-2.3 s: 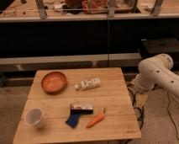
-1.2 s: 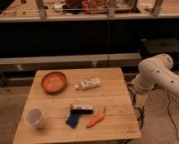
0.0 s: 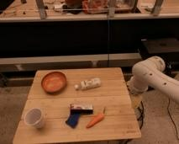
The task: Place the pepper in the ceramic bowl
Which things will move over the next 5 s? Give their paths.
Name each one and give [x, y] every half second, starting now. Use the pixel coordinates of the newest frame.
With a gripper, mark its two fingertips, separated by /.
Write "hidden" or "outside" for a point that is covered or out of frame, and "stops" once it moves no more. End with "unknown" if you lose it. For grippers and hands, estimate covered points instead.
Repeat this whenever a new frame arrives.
robot's right gripper: [132, 105]/[127, 85] [129, 106]/[124, 86] [124, 107]/[118, 87] [122, 108]/[115, 88] [118, 109]/[111, 89] [113, 110]/[105, 91] [110, 112]/[102, 93] [107, 113]/[100, 94] [105, 115]/[97, 96] [103, 116]/[95, 97] [102, 117]/[93, 98]

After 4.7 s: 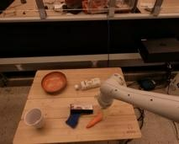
robot's right gripper: [102, 116]/[94, 98] [101, 117]/[93, 99] [101, 118]/[91, 100] [100, 118]/[89, 101] [100, 119]/[88, 102] [100, 119]/[87, 103] [99, 120]/[87, 104] [101, 120]/[89, 104] [104, 122]/[94, 104] [103, 123]/[95, 104] [101, 124]/[93, 106]

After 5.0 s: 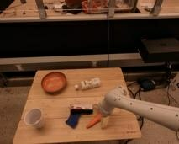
orange pepper: [96, 120] [96, 120] [95, 119] [95, 116] [95, 117] [95, 117] [95, 115] [93, 111] [90, 106] [86, 101] [82, 96]
robot's right gripper: [101, 124]/[93, 106] [99, 121]/[94, 109] [98, 118]/[95, 112] [97, 116]/[97, 115] [97, 115]/[96, 113] [97, 113]/[96, 112] [97, 111]/[96, 110] [96, 108]/[96, 106] [93, 103]/[93, 101] [89, 98]/[88, 97] [84, 93]/[83, 92]

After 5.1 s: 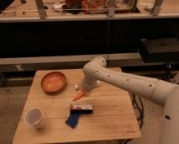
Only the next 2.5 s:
orange pepper: [81, 95] [78, 91] [75, 88] [74, 84] [71, 83] [68, 82]
robot's right gripper: [84, 92]/[83, 91] [81, 88]/[80, 87] [78, 85]/[78, 84] [76, 82]/[75, 81] [75, 80]/[74, 79] [72, 78]/[71, 77]

